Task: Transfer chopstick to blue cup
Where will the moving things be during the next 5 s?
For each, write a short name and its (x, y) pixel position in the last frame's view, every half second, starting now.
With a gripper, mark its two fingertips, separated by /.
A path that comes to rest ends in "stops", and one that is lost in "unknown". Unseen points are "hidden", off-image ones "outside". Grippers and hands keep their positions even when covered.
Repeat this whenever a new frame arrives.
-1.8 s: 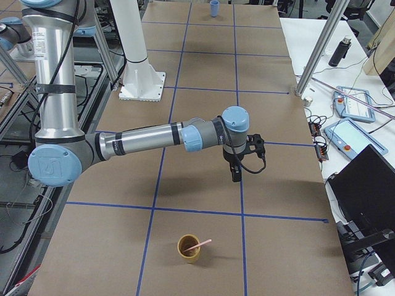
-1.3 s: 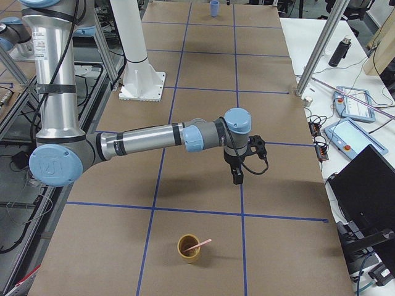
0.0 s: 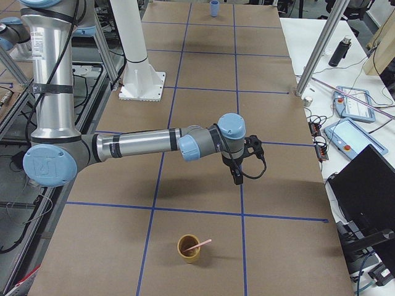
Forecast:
blue cup: (214, 9) (214, 9) (214, 9) (214, 8) (213, 8) (213, 8) (216, 9) (221, 15) (229, 26) (237, 37) (232, 56)
robot's left gripper: outside/(225, 4) (222, 2)/(220, 6) (219, 0)/(216, 4) outside/(213, 4) (214, 1)/(212, 5) (214, 2)/(213, 5) (215, 5)/(215, 6) (220, 4)/(220, 4) (231, 5)/(232, 5) (235, 32)/(235, 32) (231, 58)/(231, 58)
robot's right gripper: (230, 163)/(237, 182) (228, 158)/(235, 177) stops

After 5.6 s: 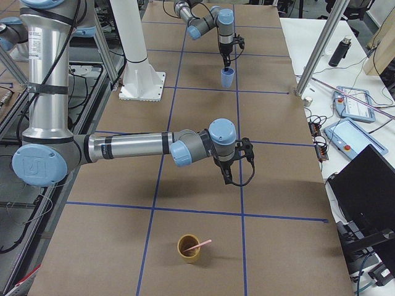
blue cup: (227, 78) (226, 80) (224, 83) stops
robot's left gripper: (226, 72)/(226, 72) (222, 75)/(223, 76) (222, 78)/(222, 79) (223, 69)/(224, 75) (221, 53)/(223, 60) stops
robot's right gripper: (223, 161)/(227, 180) (223, 160)/(227, 179) (223, 159)/(227, 178) (223, 159)/(227, 179) (216, 178)/(218, 199) (200, 216)/(200, 240) (200, 230)/(200, 254) (217, 232)/(216, 252) (213, 229)/(211, 248) (206, 229)/(205, 246) (204, 232)/(205, 247)

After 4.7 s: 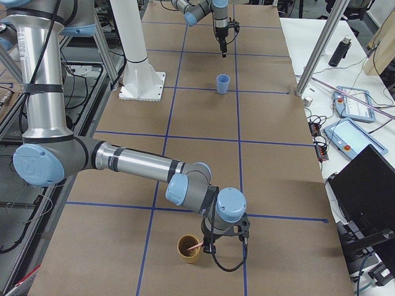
pink chopstick: (197, 246) (197, 246) (197, 246) (197, 246) (197, 246) (197, 246) (200, 247) (204, 235) (208, 221) (215, 195) (229, 148)
robot's right gripper: (205, 231)/(205, 246) (205, 233)/(206, 247) (209, 233)/(210, 246) (209, 234)/(209, 246) (204, 237)/(205, 249) (205, 240)/(205, 247) (208, 241)/(208, 243) (206, 234)/(207, 237) (207, 217)/(207, 220) (230, 183)/(230, 185) (241, 137)/(241, 139)

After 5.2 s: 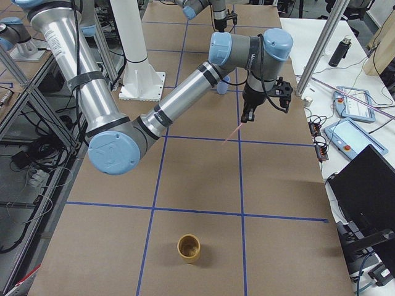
pink chopstick: (233, 133) (229, 104) (226, 76) (225, 70) (225, 71) stops
robot's left gripper: (222, 44)/(223, 51) (226, 37)/(226, 43) (229, 36)/(229, 43) (230, 37)/(230, 44) (230, 37)/(230, 44) (230, 37)/(230, 44) (230, 37)/(230, 44) (230, 37)/(230, 44) (230, 37)/(230, 44) (230, 37)/(230, 44) (233, 29)/(233, 36)
robot's right gripper: (243, 122)/(243, 124) (242, 86)/(241, 87) (233, 63)/(233, 64) (230, 64)/(230, 65) (231, 64)/(230, 65) (232, 62)/(232, 63) (234, 64)/(234, 66) (234, 65)/(233, 67) (236, 57)/(232, 68) (239, 67)/(235, 81) (238, 110)/(237, 126)

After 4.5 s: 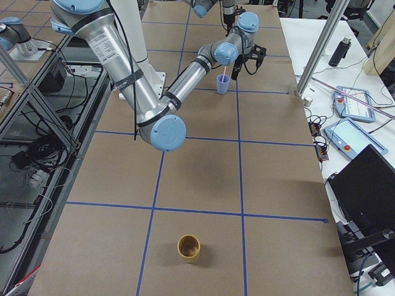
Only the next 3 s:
robot's left gripper: (230, 37)/(230, 44) (233, 30)/(232, 37) (236, 16)/(234, 22) (237, 6)/(234, 12) (234, 5)/(231, 10) stops
robot's right gripper: (239, 65)/(234, 79) (238, 107)/(237, 123) (230, 144)/(232, 162) (230, 152)/(233, 170) stops

